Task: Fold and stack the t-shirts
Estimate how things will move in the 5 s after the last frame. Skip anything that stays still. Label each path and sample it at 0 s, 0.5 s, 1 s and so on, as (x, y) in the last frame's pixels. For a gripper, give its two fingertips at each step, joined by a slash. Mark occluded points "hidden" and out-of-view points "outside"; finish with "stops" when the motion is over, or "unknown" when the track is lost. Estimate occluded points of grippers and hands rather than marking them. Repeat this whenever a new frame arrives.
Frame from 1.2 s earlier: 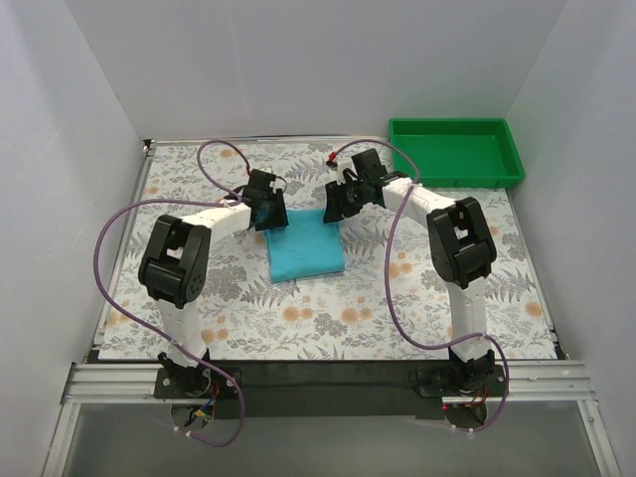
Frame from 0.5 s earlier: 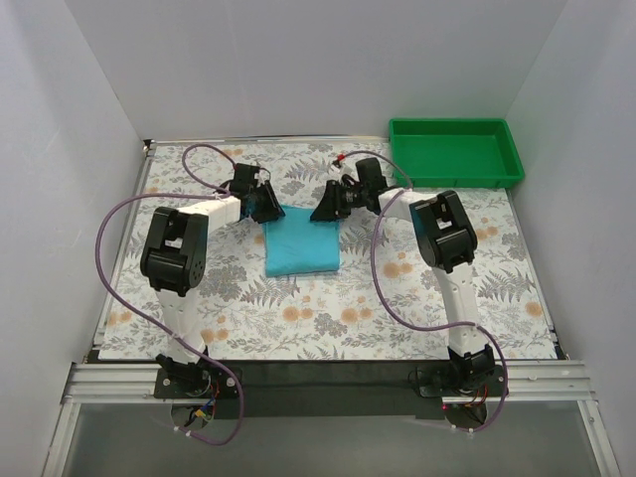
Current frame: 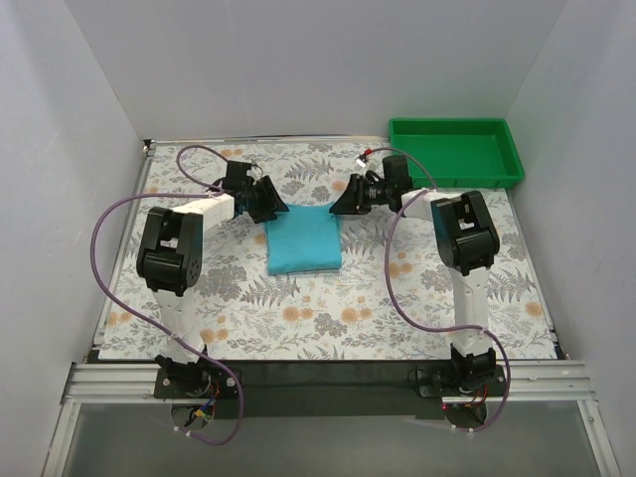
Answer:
folded turquoise t-shirt: (303, 238) (303, 239) (302, 239) (304, 240) (306, 240) (306, 240) (314, 241) (409, 242) (446, 243) (454, 242) (470, 238)
robot's left gripper: (276, 217)/(288, 209) (285, 236)/(293, 230) (282, 271)/(285, 269) (246, 253)/(267, 240) (208, 254)/(240, 235) (209, 264)/(244, 248) (212, 266)/(247, 252) (213, 261)/(248, 250) (214, 260)/(250, 250) stops
robot's right gripper: (329, 210)/(333, 211) (302, 241)/(304, 241) (321, 273)/(322, 273) (319, 233)/(323, 233) (332, 241)/(340, 242) (338, 247)/(351, 248) (347, 251)/(348, 251) (463, 248)/(465, 248) (439, 228)/(457, 228) (411, 254)/(425, 251) (437, 252)/(438, 252)

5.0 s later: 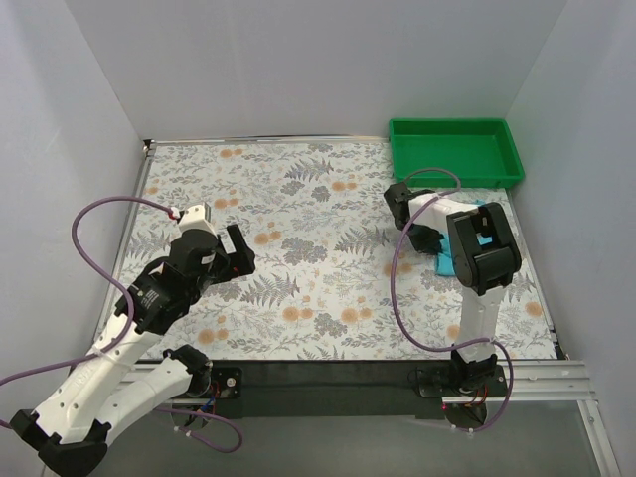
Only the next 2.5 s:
folded turquoise t-shirt: (470, 238) (477, 228) (474, 224) stops
robot's left gripper: (217, 261)/(253, 252) (220, 262)/(256, 253) (215, 262)/(250, 250) (174, 248)/(210, 229) (158, 249)/(193, 230) (169, 244)/(203, 225)
robot's right gripper: (440, 252)/(441, 252) (447, 235)/(447, 235) (437, 239)/(454, 231) (471, 203)/(521, 209) (489, 245)/(538, 254) (481, 243)/(531, 246)

